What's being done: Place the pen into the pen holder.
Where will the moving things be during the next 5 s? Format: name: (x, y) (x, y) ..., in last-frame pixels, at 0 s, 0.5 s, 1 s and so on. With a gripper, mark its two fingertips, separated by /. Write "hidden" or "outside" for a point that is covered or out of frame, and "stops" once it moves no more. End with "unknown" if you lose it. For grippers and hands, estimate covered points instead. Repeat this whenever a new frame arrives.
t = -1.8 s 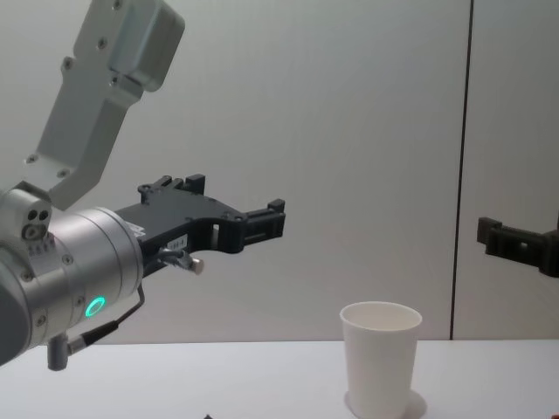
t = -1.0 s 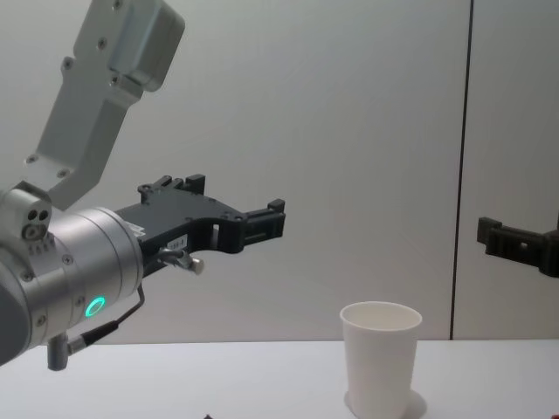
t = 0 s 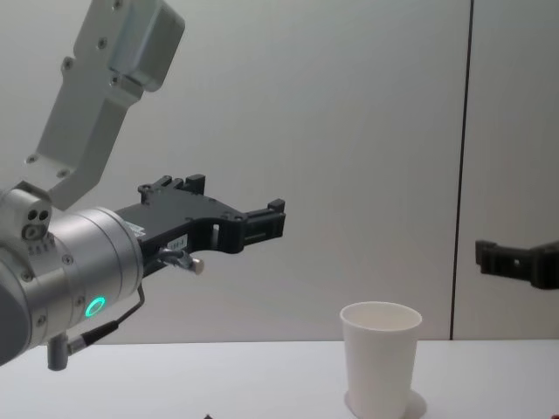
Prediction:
right gripper: (483, 253)/(557, 238) (515, 287)/(557, 271) (547, 323)/(557, 305) (555, 345)/(557, 326) (537, 352)/(557, 335) (531, 366)/(557, 350) (530, 375)/(557, 361) (522, 381)/(557, 368) (521, 390)/(557, 378) (528, 404)/(557, 392) (528, 415)/(557, 405)

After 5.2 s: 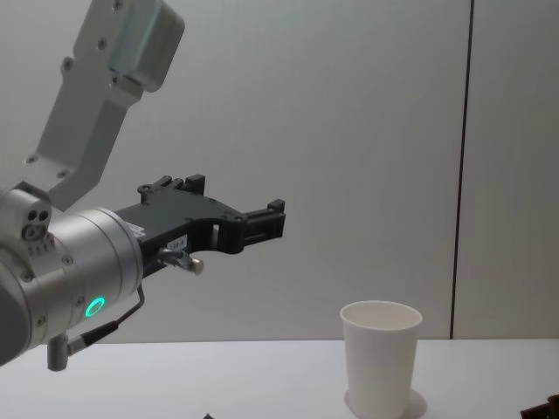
black marker with red ends: hidden hidden hidden hidden (540, 367) (524, 328) (495, 275) (471, 245) (450, 230) (425, 226) (402, 231)
right gripper: (528, 417)/(557, 410) outside outside outside (506, 327)/(519, 324) (488, 286)/(502, 284) (463, 231)/(477, 228) (444, 201)/(459, 198) (428, 187)/(444, 184) (404, 183)/(421, 181) (383, 190)/(400, 187)

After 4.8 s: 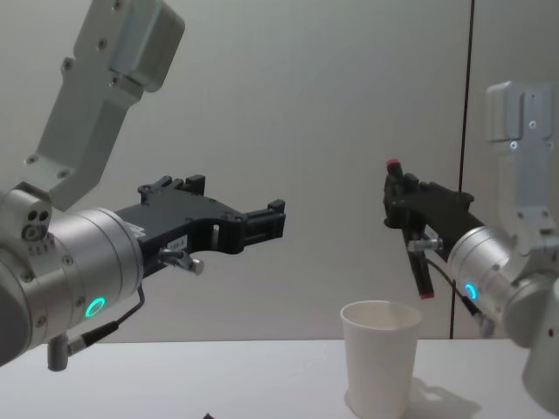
black marker with red ends: (411, 229) (390, 236) (381, 240) (379, 249) (382, 262) (381, 322) (390, 336) (395, 337) stops
right gripper: (390, 187)/(407, 184) (372, 194)/(389, 191) (361, 198)/(378, 195) (358, 200)/(378, 196) (360, 201)/(385, 196) (351, 204)/(399, 193) (347, 207)/(409, 193) (352, 205)/(417, 192) (378, 198)/(445, 185) (423, 195)/(493, 178) (469, 198)/(542, 177)

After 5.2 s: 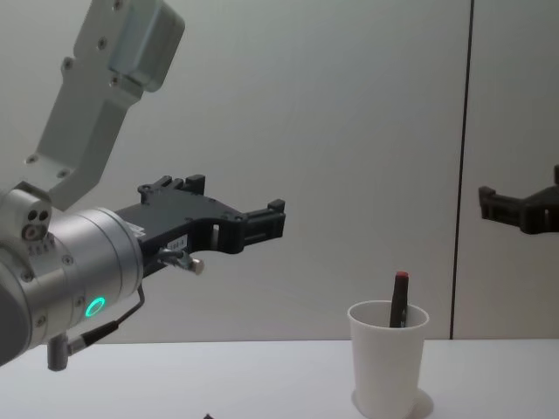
left gripper: (198, 186)/(277, 215) (198, 186)/(277, 215) (198, 186)/(277, 215) (198, 186)/(277, 215) (198, 186)/(277, 215) (198, 187)/(277, 216) (197, 197)/(275, 227) (194, 233)/(273, 262) (191, 283)/(273, 304) (190, 334)/(272, 349) (192, 387)/(274, 404)
right gripper: (486, 200)/(557, 177) (507, 212)/(557, 189) (525, 214)/(557, 192) (536, 217)/(557, 195) (539, 219)/(557, 197) stops

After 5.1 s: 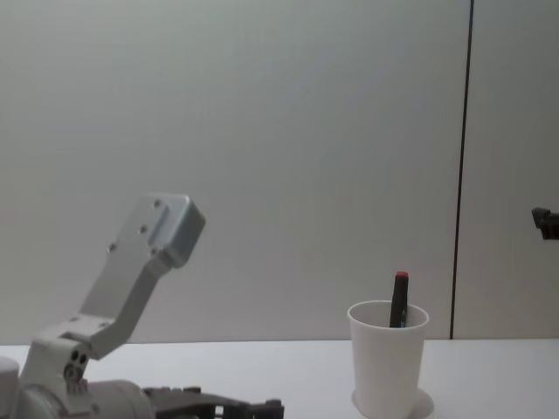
black and clear click pen: (208, 417) (208, 417) (208, 417) (208, 417) (208, 417) (211, 417) (230, 417) (240, 416) (210, 383) (227, 325) (277, 275)
left gripper: (193, 398)/(275, 416) outside outside outside outside outside outside outside outside (199, 347)/(212, 352) (244, 300)/(256, 306)

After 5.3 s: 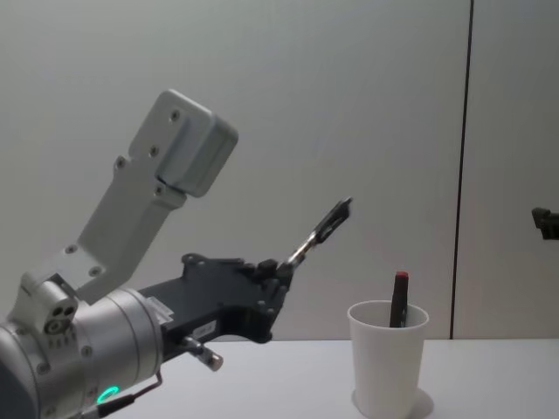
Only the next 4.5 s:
black and clear click pen: (307, 245) (358, 229) (405, 224) (436, 224) (454, 224) (473, 223) (485, 222) stops
left gripper: (271, 271)/(283, 278) (317, 256)/(331, 262) (360, 251)/(374, 259) (388, 251)/(403, 259) (405, 251)/(420, 259) (421, 250)/(438, 259) (433, 250)/(449, 259) stops
right gripper: (541, 220)/(557, 198) (541, 220)/(557, 198) (541, 220)/(557, 198) (541, 220)/(557, 198) (541, 220)/(557, 198) (541, 219)/(557, 197) (544, 216)/(557, 194) (553, 213)/(557, 191) outside outside

